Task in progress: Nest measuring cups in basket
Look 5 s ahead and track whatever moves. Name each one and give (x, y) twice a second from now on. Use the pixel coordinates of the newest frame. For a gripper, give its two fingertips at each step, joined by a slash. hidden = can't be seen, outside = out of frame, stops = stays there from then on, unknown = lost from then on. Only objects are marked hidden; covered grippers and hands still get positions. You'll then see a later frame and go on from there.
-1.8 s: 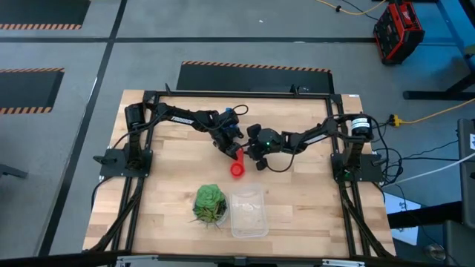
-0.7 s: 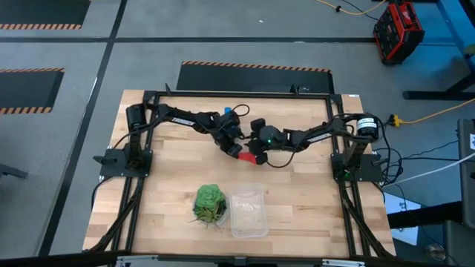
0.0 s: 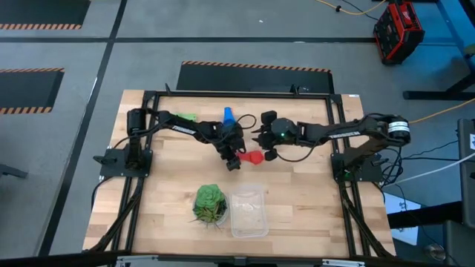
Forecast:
red measuring cup: (252, 156) (252, 156) (252, 156) (252, 156) (252, 156) (252, 156) (252, 156) (252, 156) (253, 155) (260, 153) (268, 148)
robot's left gripper: (238, 164)/(240, 168) (243, 167)/(243, 171) (244, 153)/(244, 159) (242, 150)/(243, 157) (242, 148)/(242, 157) (241, 151)/(241, 160) (239, 152)/(238, 160) (239, 154)/(238, 161) (238, 155)/(238, 161) (245, 154)/(246, 160) (255, 148)/(256, 154)
robot's right gripper: (252, 138)/(252, 132) (255, 138)/(255, 132) (261, 133)/(261, 128) (262, 132)/(262, 126) (262, 132)/(262, 126) (261, 135)/(261, 129) (261, 135)/(261, 129) (261, 135)/(261, 129) (262, 135)/(262, 130) (269, 136)/(269, 130) (290, 138)/(290, 132)

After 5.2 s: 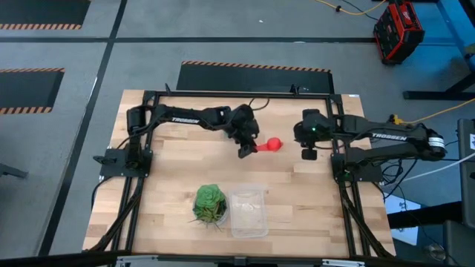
red measuring cup: (270, 145) (270, 140) (270, 136) (270, 132) (273, 126) (273, 125) (273, 125) (273, 124) (273, 122) stops
robot's left gripper: (257, 147)/(257, 152) (256, 144)/(257, 147) (255, 141)/(257, 144) (255, 140)/(256, 141) (258, 134)/(259, 134) (258, 133)/(259, 132) (258, 133)/(259, 133) (258, 133)/(259, 133) (260, 129)/(261, 128) stops
robot's right gripper: (295, 140)/(295, 134) (291, 146)/(291, 140) (283, 138)/(283, 132) (280, 138)/(280, 131) (281, 128)/(282, 122) (281, 125)/(282, 119) (281, 125)/(282, 119) (280, 126)/(281, 119) (281, 123)/(282, 117) (281, 120)/(282, 114) (277, 116)/(279, 110)

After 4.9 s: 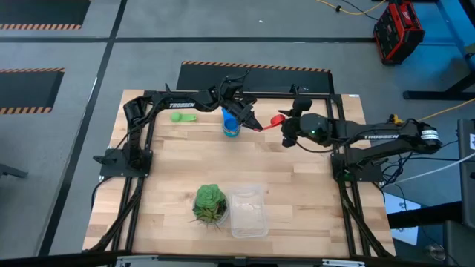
red measuring cup: (275, 121) (275, 121) (275, 121) (274, 120) (273, 120) (272, 120) (272, 113) (274, 100) (278, 88) stops
robot's left gripper: (261, 130)/(262, 129) (261, 130)/(262, 129) (261, 130)/(262, 129) (261, 130)/(262, 129) (262, 129)/(263, 128) (262, 128)/(263, 127) (260, 105)/(260, 106) (257, 90)/(256, 93) (272, 91)/(272, 97) (273, 81)/(274, 88) (274, 78)/(275, 83)
robot's right gripper: (278, 117)/(279, 111) (277, 116)/(278, 110) (277, 116)/(278, 110) (275, 114)/(277, 109) (276, 112)/(277, 110) (276, 112)/(277, 111) (280, 107)/(280, 106) (283, 92)/(283, 92) (286, 86)/(286, 86) stops

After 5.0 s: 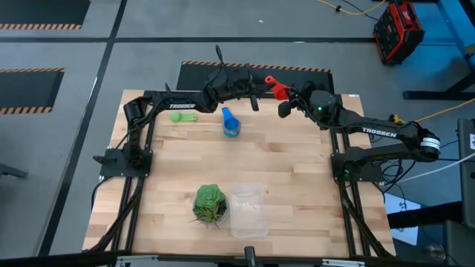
red measuring cup: (278, 88) (278, 87) (276, 87) (273, 89) (265, 93) (243, 101) (235, 115) (232, 119) stops
robot's left gripper: (274, 78)/(275, 83) (275, 81)/(275, 81) (274, 80)/(274, 80) (273, 79)/(273, 79) (264, 84)/(264, 84) (245, 86)/(245, 86) (239, 102)/(239, 102) (236, 105)/(236, 105) stops
robot's right gripper: (286, 86)/(286, 86) (285, 87)/(287, 85) (281, 89)/(288, 85) (289, 95)/(297, 88) (302, 105)/(309, 98) (297, 108)/(304, 101) stops

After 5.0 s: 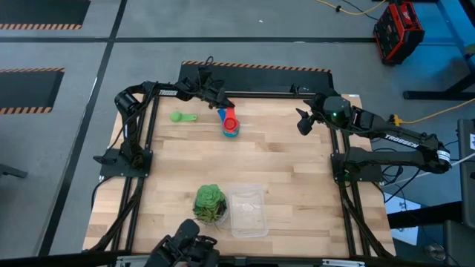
robot's left gripper: (234, 107)/(235, 106) (229, 103)/(231, 101) (226, 98)/(227, 96) (229, 91)/(230, 90) (235, 93)/(236, 93) (204, 113)/(207, 115) (205, 116)/(209, 119) (214, 116)/(217, 118) (219, 112)/(223, 115) (218, 111)/(221, 114) (220, 116)/(223, 119)
robot's right gripper: (297, 109)/(304, 101) (297, 109)/(304, 101) (297, 109)/(304, 101) (297, 109)/(304, 101) (296, 108)/(303, 100) (276, 101)/(283, 94) (257, 105)/(263, 98) (251, 111)/(255, 104) (249, 116)/(254, 110) stops

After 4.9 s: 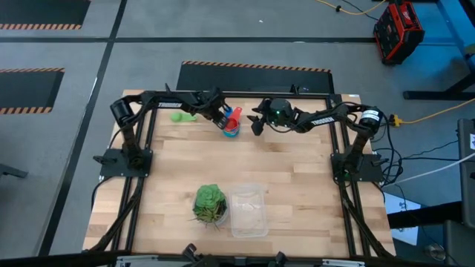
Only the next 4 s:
robot's left gripper: (219, 115)/(222, 118) (223, 118)/(226, 121) (225, 118)/(228, 121) (213, 115)/(216, 118) (203, 107)/(206, 111) (196, 99)/(201, 105) (192, 94)/(196, 100) (195, 98)/(196, 105) (193, 107)/(194, 113)
robot's right gripper: (248, 116)/(252, 109) (241, 115)/(246, 109) (238, 115)/(243, 109) (244, 110)/(249, 104) (255, 111)/(259, 104) stops

